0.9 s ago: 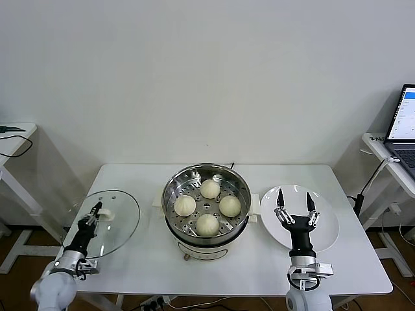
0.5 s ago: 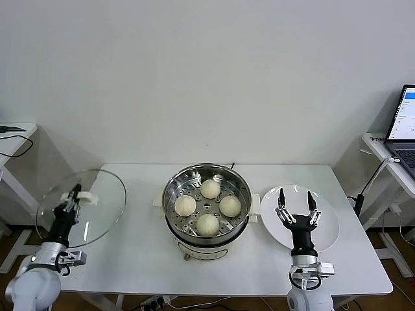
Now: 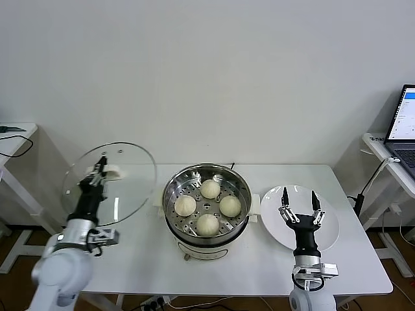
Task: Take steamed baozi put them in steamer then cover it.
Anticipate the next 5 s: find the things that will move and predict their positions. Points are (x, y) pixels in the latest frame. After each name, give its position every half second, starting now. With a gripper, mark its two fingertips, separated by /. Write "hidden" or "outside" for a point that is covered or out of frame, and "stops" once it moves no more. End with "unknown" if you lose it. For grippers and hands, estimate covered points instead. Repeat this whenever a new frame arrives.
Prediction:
glass lid with white handle: (110, 185) (151, 185) (185, 186) (194, 190) (203, 195) (207, 197) stops
robot's left gripper: (102, 157)/(104, 160) (152, 154)/(153, 156) (186, 160)/(187, 163) (202, 167)/(202, 169) (206, 169)/(206, 172) (208, 172)/(208, 174) (208, 171)/(208, 174) (209, 174)/(209, 176) (207, 174)/(207, 177) (204, 172)/(204, 186) (193, 173)/(198, 192)
robot's right gripper: (316, 193)/(289, 189) (318, 192)/(291, 188) (318, 194)/(291, 190) (317, 195)/(289, 191) (316, 195)/(288, 192) (312, 196)/(284, 192) (308, 196)/(281, 193) (305, 196)/(278, 194) stops

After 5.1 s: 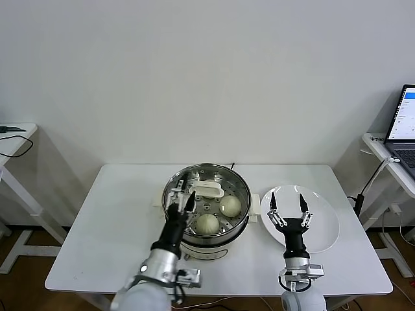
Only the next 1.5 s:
robot's left gripper: (187, 174)/(194, 193) (142, 174)/(168, 191) (107, 189)/(139, 199) (98, 195)/(131, 203)
robot's right gripper: (303, 196)/(276, 194) (309, 192)/(281, 191) (312, 187)/(283, 187) (312, 186)/(283, 186)

